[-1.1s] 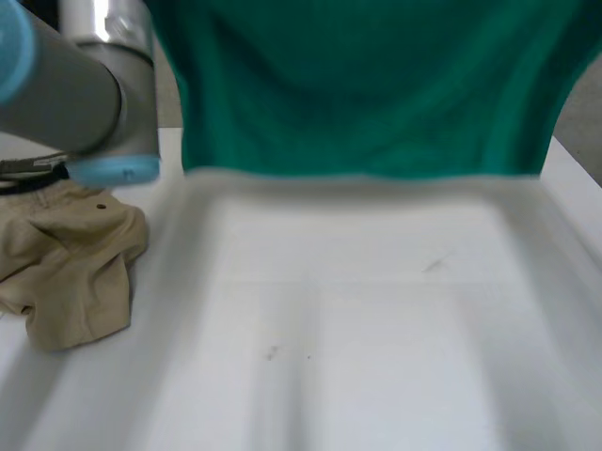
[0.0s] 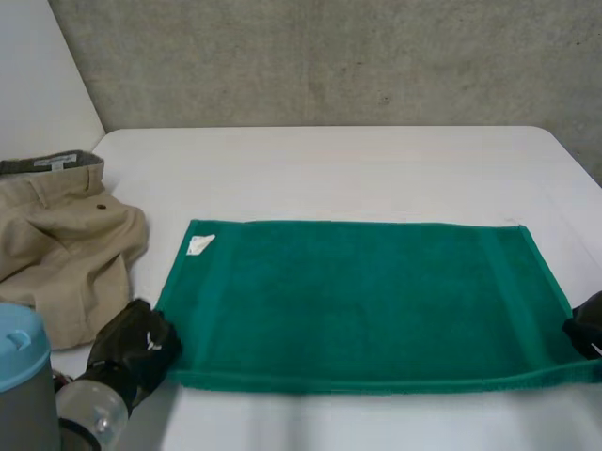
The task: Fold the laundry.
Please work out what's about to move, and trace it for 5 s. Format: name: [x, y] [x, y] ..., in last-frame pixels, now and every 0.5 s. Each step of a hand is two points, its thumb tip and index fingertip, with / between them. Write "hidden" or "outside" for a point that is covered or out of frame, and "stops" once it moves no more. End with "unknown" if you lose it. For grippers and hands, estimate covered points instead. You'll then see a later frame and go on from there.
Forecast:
green towel: [370, 306] [373, 271] [373, 260] [371, 263] [371, 263] [382, 268] [397, 275] [400, 276] [400, 276] [389, 275] [346, 279]
left robot hand: [175, 355]/[170, 335] [209, 252]/[209, 235] [219, 234]/[225, 195] [211, 273]/[226, 195] [206, 284]/[224, 199] [201, 282]/[217, 196] [197, 279]/[210, 190] [196, 282]/[209, 193] [198, 287]/[213, 199] [198, 288]/[213, 199] [213, 286]/[230, 197]
right robot hand: [578, 350]/[568, 329] [542, 258]/[531, 239] [536, 251]/[518, 219] [549, 301]/[521, 246] [548, 297]/[536, 268] [467, 272]/[446, 244] [366, 243]/[329, 207] [336, 286]/[306, 251] [463, 236]/[456, 199] [424, 244]/[417, 225] [281, 304]/[260, 271]

